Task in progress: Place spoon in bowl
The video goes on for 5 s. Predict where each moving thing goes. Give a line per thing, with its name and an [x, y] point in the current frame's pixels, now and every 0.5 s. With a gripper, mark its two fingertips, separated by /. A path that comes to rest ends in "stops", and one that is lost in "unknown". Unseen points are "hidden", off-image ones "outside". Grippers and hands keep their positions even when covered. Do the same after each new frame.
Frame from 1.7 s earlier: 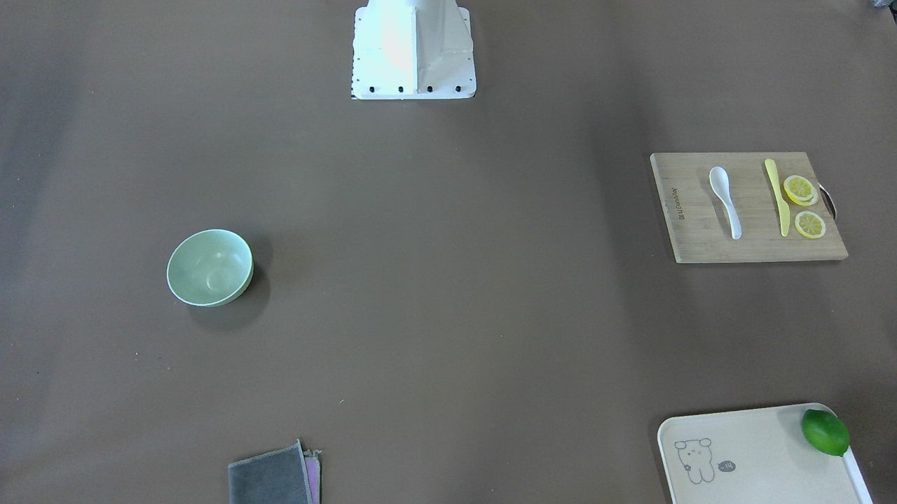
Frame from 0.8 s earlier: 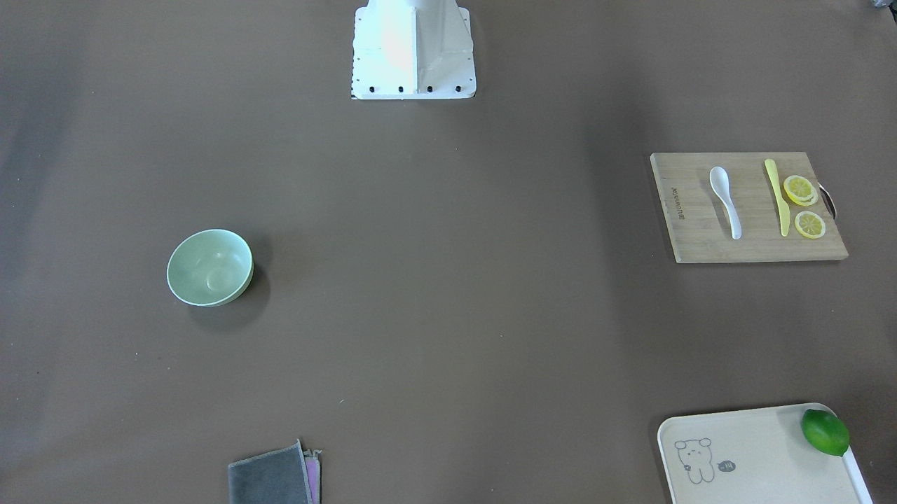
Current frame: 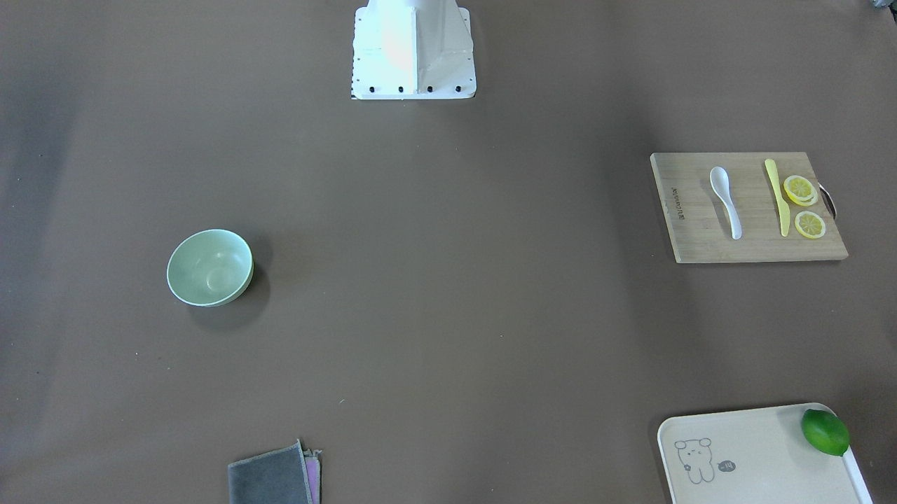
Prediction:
light green bowl: [210, 267] [210, 267] [210, 267] [224, 262] [243, 256] [302, 241] [406, 217] [436, 213] [442, 216] stops
robot's left gripper: outside outside outside outside outside outside outside outside [867, 208]/[827, 195] [795, 189]/[755, 184] [759, 197]/[723, 195]
robot's right gripper: outside outside [149, 261]/[102, 257] [184, 252]/[144, 247] [201, 249]/[180, 245] [267, 236]/[265, 236] [376, 202]/[374, 202] [422, 203]/[410, 200] [386, 197]/[334, 190] [222, 200]/[158, 201] [39, 182]/outside

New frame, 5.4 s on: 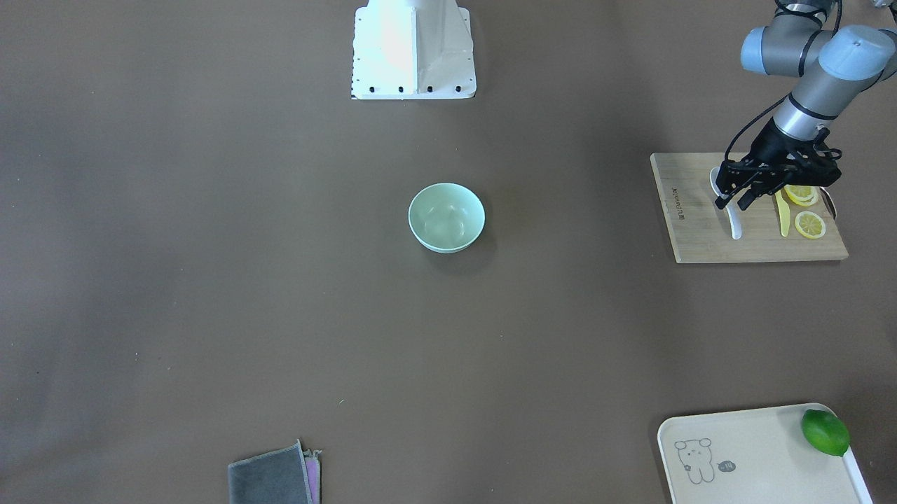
white spoon: [725, 200] [725, 200] [671, 213] [608, 228] [536, 232] [459, 218] [458, 225] [456, 231] stops
robot's left gripper: [739, 209]/[718, 208] [737, 213]/[719, 212] [722, 216]/[715, 216] [661, 241]/[655, 241] [523, 246]/[516, 247] [463, 227]/[456, 228] [482, 218]/[446, 221] [591, 197]/[537, 199] [797, 178]/[729, 171] outside/[884, 151] outside

